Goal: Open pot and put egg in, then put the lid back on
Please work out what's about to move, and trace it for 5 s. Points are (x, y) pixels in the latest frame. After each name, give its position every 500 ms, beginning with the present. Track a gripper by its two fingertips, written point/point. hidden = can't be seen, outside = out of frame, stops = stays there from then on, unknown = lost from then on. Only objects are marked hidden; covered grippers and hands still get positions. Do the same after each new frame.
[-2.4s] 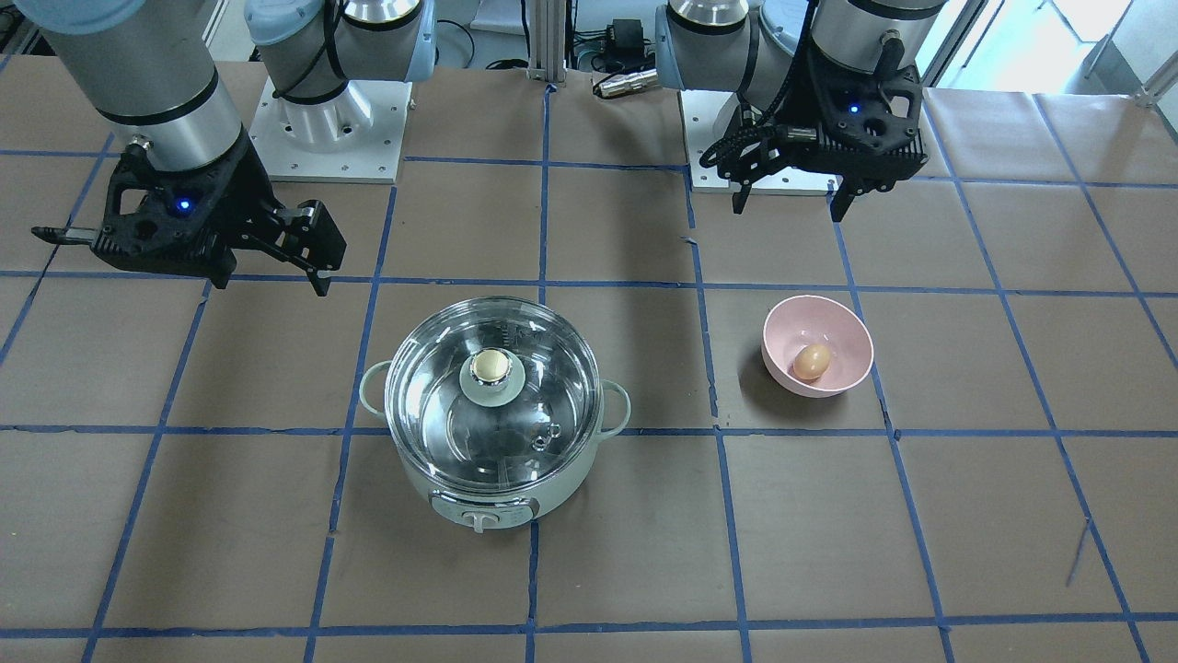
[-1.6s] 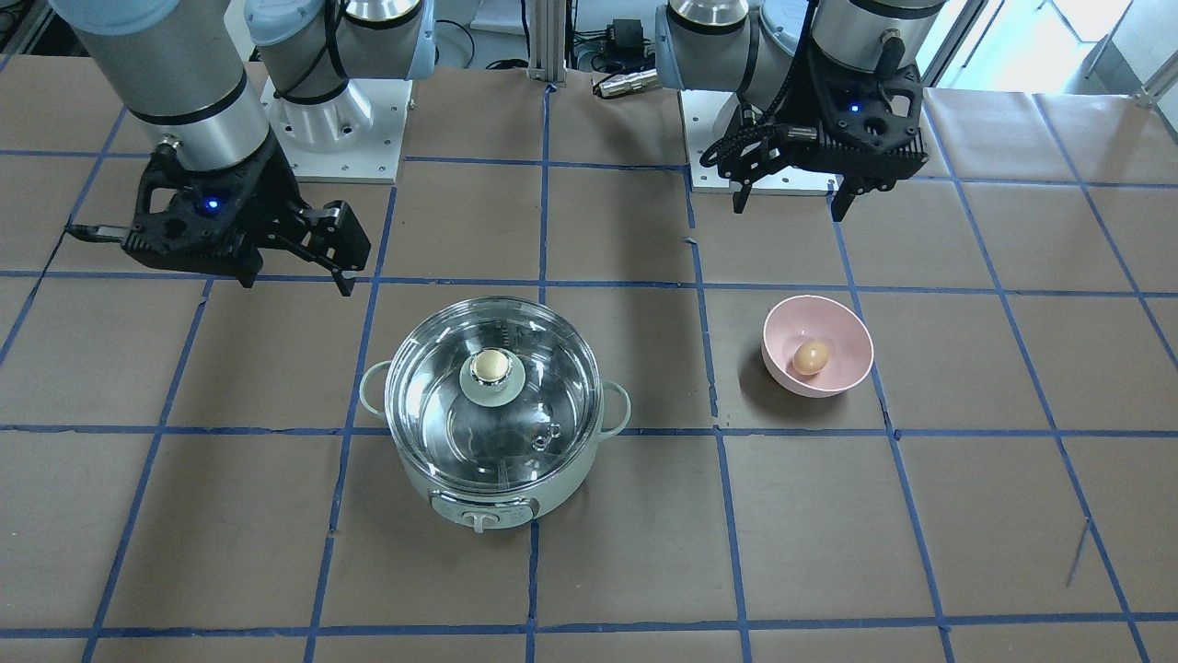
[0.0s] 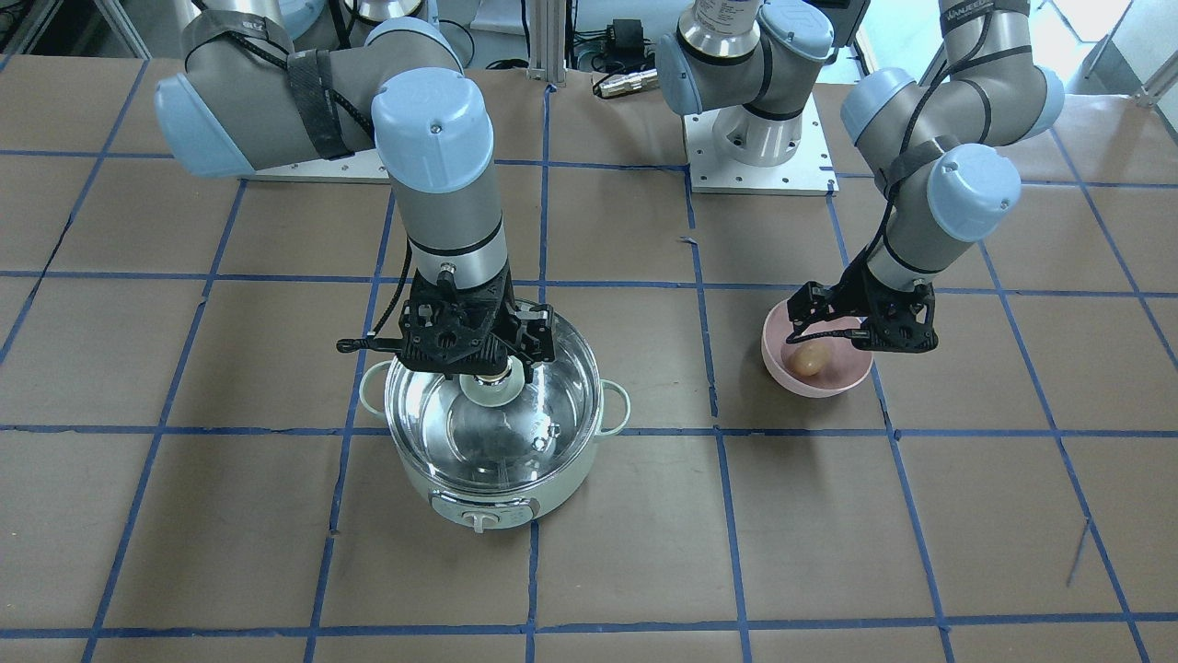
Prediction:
glass pot lid: (493, 389) (493, 389) (493, 389) (478, 390) (370, 374) (271, 358) (254, 353) (238, 347) (223, 342) (228, 340) (233, 337)
robot's left gripper: (858, 332)/(797, 329) (851, 334)/(791, 332) (847, 337)/(788, 335) (846, 338)/(787, 336) (840, 333)/(783, 331) (840, 333)/(782, 331) (845, 339)/(786, 337) (850, 346)/(790, 344) (851, 350)/(791, 348) (849, 361)/(790, 359) (848, 365)/(790, 363)
robot's right gripper: (526, 378)/(453, 374) (523, 380)/(458, 376) (512, 382)/(470, 379) (501, 377)/(456, 374) (391, 357)/(341, 353) (288, 336)/(235, 332) (240, 325)/(187, 322) (236, 320)/(183, 317) (238, 318)/(184, 316) stops

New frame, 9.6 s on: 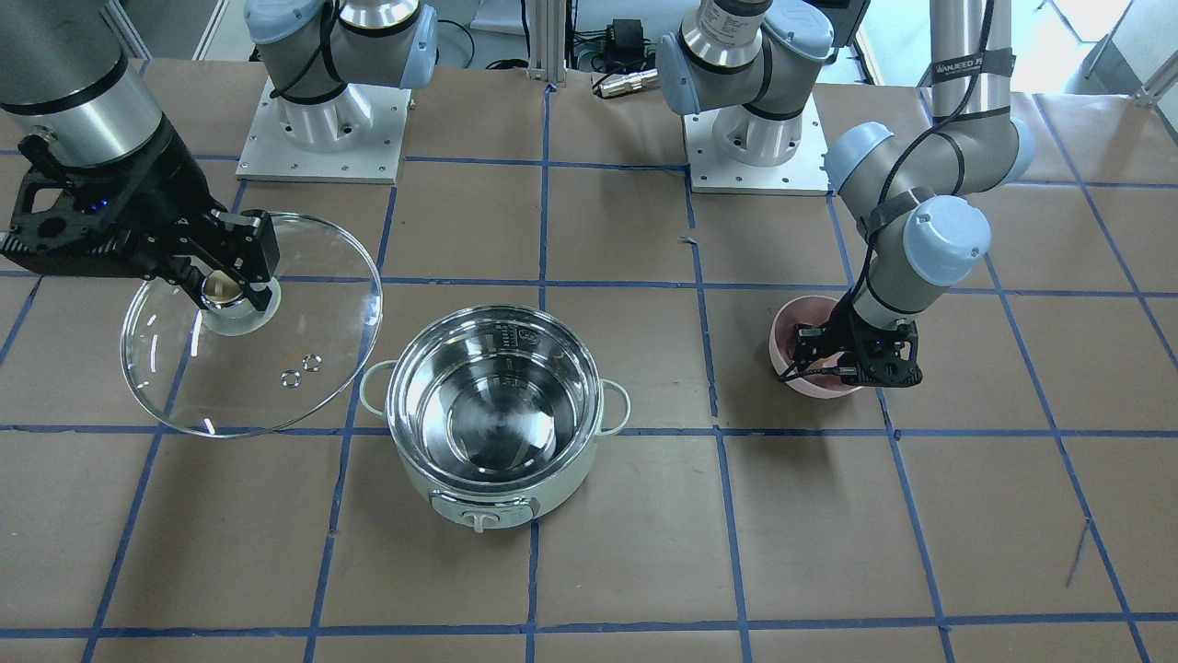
brown egg: (825, 365) (824, 364) (823, 363) (821, 361) (819, 358) (817, 356) (819, 353) (820, 350) (818, 338) (770, 330) (603, 374)
robot's left gripper: (836, 368)/(799, 367) (837, 369)/(800, 368) (834, 367)/(797, 366) (834, 364)/(795, 364) (828, 356)/(789, 356) (826, 355)/(788, 356) (821, 356)/(792, 356) (822, 357)/(793, 357) (836, 334)/(805, 334) (793, 319)/(756, 319) (617, 367)/(578, 362)

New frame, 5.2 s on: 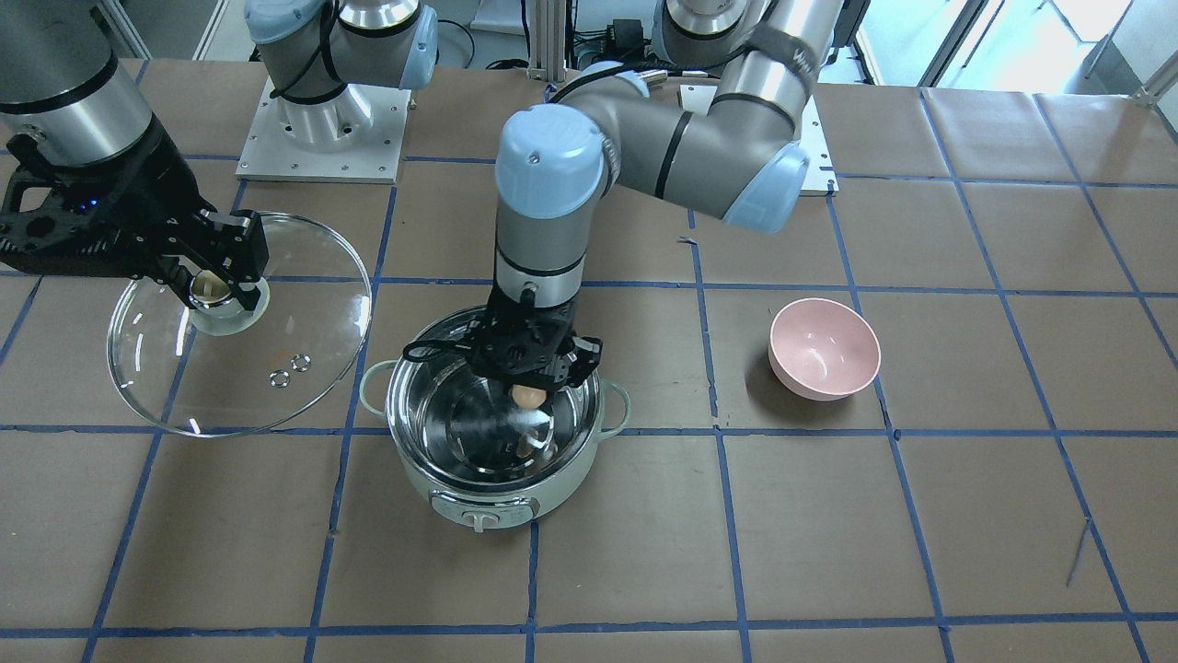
glass pot lid: (239, 326) (240, 326) (242, 326) (243, 326) (332, 344) (431, 364) (496, 378) stops
brown egg: (528, 394) (525, 402) (522, 411) (519, 419) (533, 417) (548, 413) (558, 411) stops
robot's left gripper: (550, 396)/(512, 388) (515, 416)/(480, 407) (536, 403)/(469, 381) (653, 288)/(571, 268) (772, 224)/(686, 213) (778, 209)/(693, 199) stops
robot's right gripper: (251, 304)/(201, 302) (238, 304)/(187, 302) (237, 304)/(186, 302) (251, 303)/(199, 302) (352, 323)/(303, 320) (480, 349)/(433, 345) (517, 358)/(472, 355) stops

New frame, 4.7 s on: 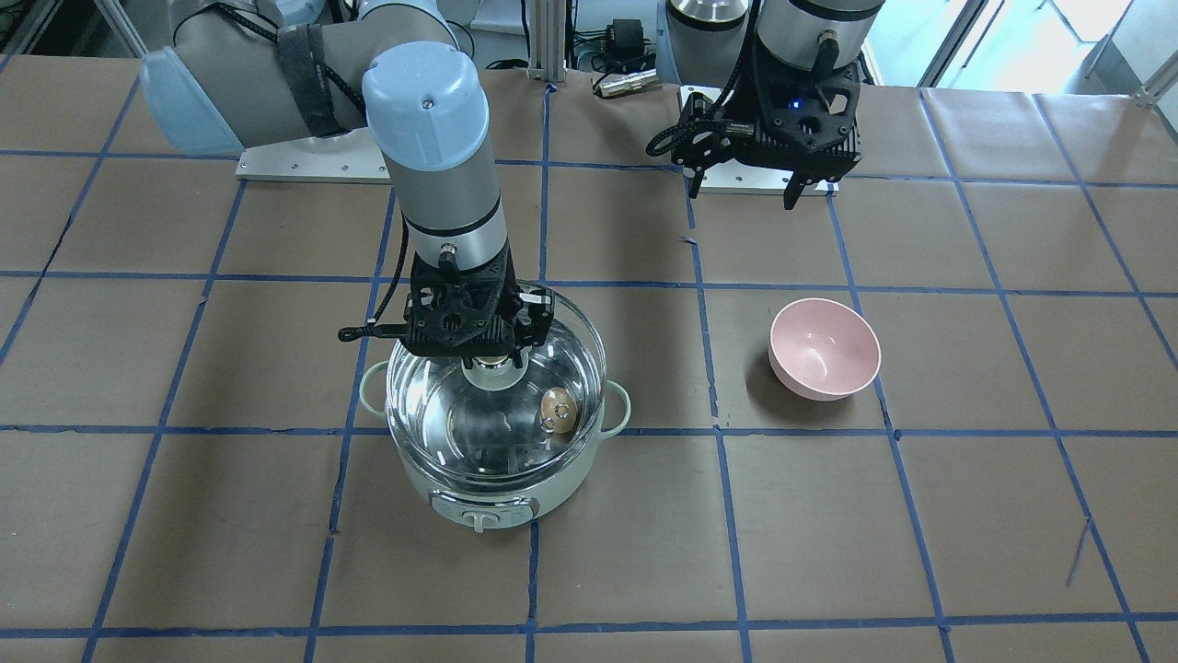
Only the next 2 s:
robot's right gripper: (516, 363)/(473, 363) (514, 364)/(471, 364) (520, 364)/(465, 365) (496, 365)/(411, 365) (390, 321)/(300, 310)

